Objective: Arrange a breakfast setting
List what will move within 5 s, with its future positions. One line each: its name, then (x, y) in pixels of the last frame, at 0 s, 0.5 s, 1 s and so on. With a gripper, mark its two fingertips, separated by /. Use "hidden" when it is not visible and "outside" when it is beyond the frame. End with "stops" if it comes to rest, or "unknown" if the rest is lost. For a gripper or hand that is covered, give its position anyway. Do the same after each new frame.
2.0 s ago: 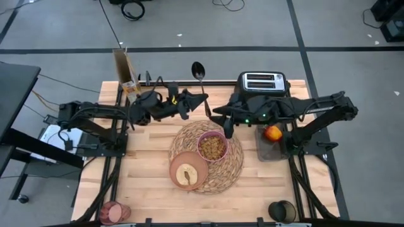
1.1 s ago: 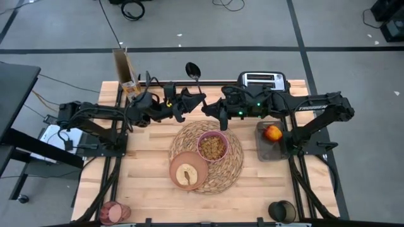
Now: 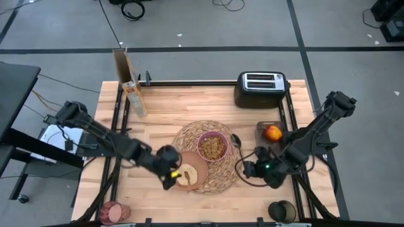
robot's left gripper: (179, 168)/(181, 175) (176, 176)/(178, 184) (179, 178)/(180, 186) (178, 180)/(179, 189) (178, 181)/(178, 190) (177, 178)/(177, 187) (184, 165)/(184, 174) (192, 153)/(192, 162) (196, 139)/(195, 148) stops
robot's right gripper: (243, 172)/(244, 172) (241, 165)/(241, 165) (235, 169)/(235, 169) (232, 169)/(234, 170) (233, 171)/(235, 171) (235, 168)/(238, 168) (267, 135)/(272, 132) (269, 136)/(279, 125) (270, 139)/(277, 128) (264, 141)/(271, 131) (257, 138)/(264, 129)

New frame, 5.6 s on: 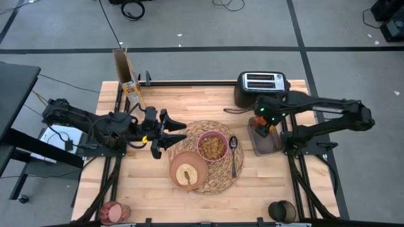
red apple: (264, 124) (230, 122) (207, 124) (201, 131) (200, 130) (198, 132) (191, 130) (186, 128) (187, 133) stops
robot's left gripper: (188, 126)/(187, 136) (191, 108)/(192, 121) (199, 114)/(201, 127) (199, 121)/(200, 127) (199, 126)/(199, 127) (198, 127)/(198, 128) (191, 124)/(191, 125) (187, 125)/(187, 126) (190, 130)/(190, 130) (190, 130)/(191, 131) (187, 128)/(189, 132)
robot's right gripper: (258, 133)/(265, 123) (227, 122)/(227, 107) (200, 137)/(200, 122) (196, 141)/(196, 126) (195, 138)/(196, 123) (197, 137)/(198, 119) (218, 130)/(218, 110) (223, 129)/(226, 109) (220, 132)/(223, 113) (220, 134)/(222, 115) (221, 137)/(223, 119)

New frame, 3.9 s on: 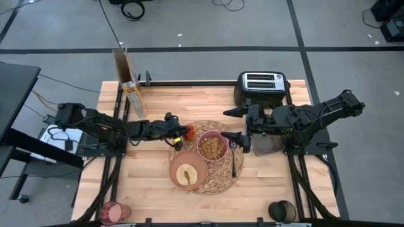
robot's left gripper: (189, 129)/(190, 129) (190, 130)/(191, 131) (187, 128)/(189, 132) (187, 124)/(189, 130) (184, 129)/(185, 136) (155, 189)/(155, 196) outside (116, 214)/(124, 220) (113, 221)/(121, 226) (118, 219)/(125, 224) (130, 215)/(130, 215)
robot's right gripper: (220, 132)/(223, 113) (220, 133)/(222, 114) (221, 137)/(223, 119) (221, 137)/(223, 119) (221, 139)/(223, 121) (221, 136)/(222, 116) (222, 137)/(224, 117) (224, 143)/(224, 123) (226, 149)/(224, 129) (228, 152)/(225, 132) (237, 145)/(234, 126)

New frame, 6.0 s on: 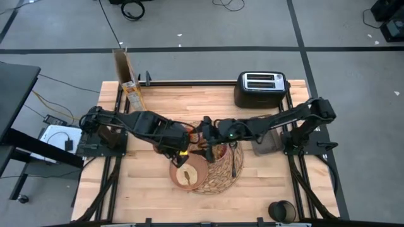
pink translucent cup: (164, 143) hidden hidden hidden hidden (218, 104) (219, 102) (218, 103) stops
robot's left gripper: (174, 153)/(174, 153) (182, 138)/(182, 138) (183, 138)/(184, 138) (180, 133)/(185, 138) (176, 123)/(183, 129) (196, 117)/(201, 122) (203, 104)/(205, 112) (214, 102)/(215, 111) (215, 104)/(215, 114) (214, 105)/(215, 113) (213, 103)/(213, 111)
robot's right gripper: (190, 152)/(189, 133) (180, 149)/(178, 132) (180, 147)/(178, 132) (182, 142)/(182, 127) (211, 119)/(217, 107) (214, 115)/(220, 105) (215, 112)/(221, 102) (217, 113)/(222, 102) (217, 114)/(223, 103) (216, 115)/(222, 104) (218, 118)/(224, 106)

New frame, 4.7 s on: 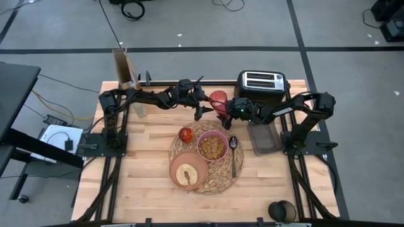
robot's left gripper: (214, 103)/(214, 111) (213, 102)/(213, 111) (211, 102)/(211, 110) (198, 107)/(199, 113) (193, 129)/(194, 131) (191, 144)/(191, 145) (170, 146)/(170, 147) (152, 140)/(152, 141) (158, 124)/(157, 125) (155, 119)/(155, 120) (151, 121)/(151, 122)
robot's right gripper: (217, 115)/(223, 104) (218, 118)/(224, 106) (223, 117)/(228, 105) (233, 122)/(239, 109) (232, 144)/(234, 131) (215, 159)/(216, 148) (195, 146)/(197, 136) (234, 165)/(239, 156) (233, 148)/(240, 141) (226, 113)/(234, 108) (246, 152)/(250, 144)

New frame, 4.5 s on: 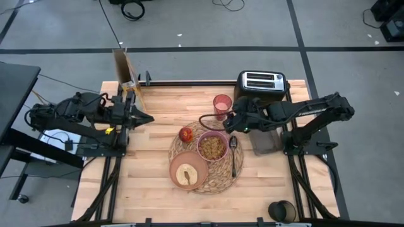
robot's left gripper: (155, 119)/(155, 120) (151, 121)/(151, 122) (151, 122)/(151, 124) (151, 124)/(151, 125) (157, 127)/(156, 129) (168, 124)/(168, 125) (170, 128)/(170, 129) (171, 128)/(171, 129) (163, 126)/(163, 127) (157, 133)/(157, 134) (158, 136)/(157, 137)
robot's right gripper: (226, 113)/(234, 108) (246, 152)/(250, 144) (238, 138)/(242, 130) (234, 121)/(234, 112) (237, 152)/(237, 147) (240, 158)/(239, 156) (238, 147)/(237, 145) (243, 136)/(243, 134) (250, 136)/(250, 133) (253, 135)/(252, 132) (251, 138)/(250, 136)

